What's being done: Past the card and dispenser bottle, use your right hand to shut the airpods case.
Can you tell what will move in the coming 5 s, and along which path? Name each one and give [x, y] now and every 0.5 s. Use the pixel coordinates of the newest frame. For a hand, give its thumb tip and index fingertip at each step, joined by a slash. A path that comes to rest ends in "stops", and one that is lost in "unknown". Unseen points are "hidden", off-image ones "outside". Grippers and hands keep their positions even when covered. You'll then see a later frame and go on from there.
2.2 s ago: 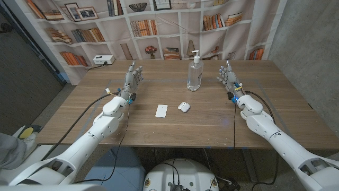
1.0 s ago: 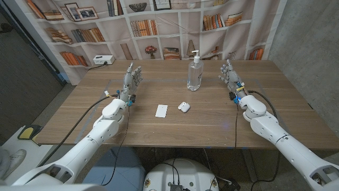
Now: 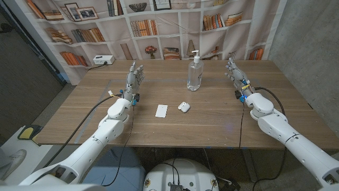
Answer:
right robot hand: [230, 58]/[227, 64] [227, 59]/[226, 65] [225, 62]/[226, 66] [222, 66]/[227, 66] [219, 69]/[225, 67] [216, 72]/[223, 69] [214, 75]/[222, 70] [212, 77]/[221, 70] [209, 79]/[218, 70] [206, 81]/[216, 71] [203, 83]/[213, 72]

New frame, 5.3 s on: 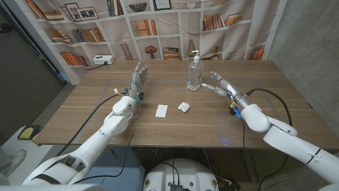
right robot hand: [202, 84]/[211, 72] [196, 86]/[207, 73] [190, 87]/[203, 74] [189, 88]/[201, 74] [192, 91]/[201, 76] [191, 93]/[200, 77] [190, 95]/[199, 78] [188, 97]/[197, 79] [186, 98]/[196, 80] [185, 100]/[194, 82] [183, 101]/[192, 83]

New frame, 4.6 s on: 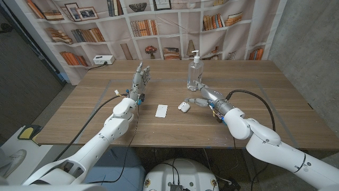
right robot hand: [185, 100]/[194, 82] [182, 101]/[192, 83] [181, 101]/[191, 84] [180, 102]/[189, 84] [179, 103]/[188, 85] [178, 103]/[186, 85] [177, 105]/[185, 86] [177, 107]/[184, 88] stops

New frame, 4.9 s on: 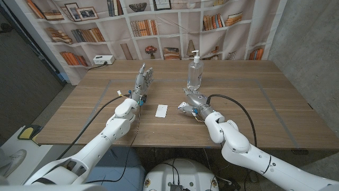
robot's right hand: [181, 101] [181, 101] [181, 102] [182, 103] [182, 105] [183, 105] [184, 106] stops

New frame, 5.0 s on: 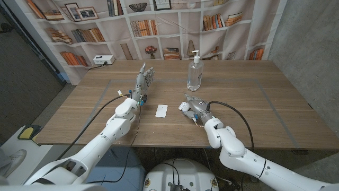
white AirPods case: [184, 107] [185, 105] [187, 102] [188, 99] [189, 96] [190, 93] [190, 90] [191, 88] [192, 86] [192, 83] [191, 82]
left robot hand: [145, 63]/[153, 67] [145, 63]/[153, 67] [146, 62]/[154, 67] [147, 62]/[155, 67] [147, 61]/[155, 66] [148, 61]/[156, 66] [148, 60]/[157, 65] [149, 60]/[158, 66] [151, 60]/[160, 66] [153, 61]/[163, 67] [158, 61]/[167, 68]
right robot hand: [182, 111]/[185, 94] [184, 110]/[187, 92] [185, 106]/[189, 89] [187, 103]/[191, 86] [188, 100]/[193, 83] [188, 97]/[194, 80] [188, 95]/[195, 77] [188, 92]/[196, 74] [188, 90]/[196, 71] [188, 88]/[196, 69] [188, 86]/[195, 67]

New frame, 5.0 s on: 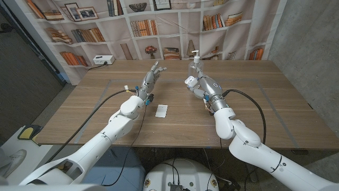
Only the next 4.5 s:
left robot hand: [158, 61]/[167, 68] [162, 62]/[171, 70] [165, 62]/[175, 70] [170, 63]/[180, 72] [173, 64]/[183, 73] [175, 65]/[186, 74] [177, 65]/[188, 74] [179, 66]/[189, 75] stops

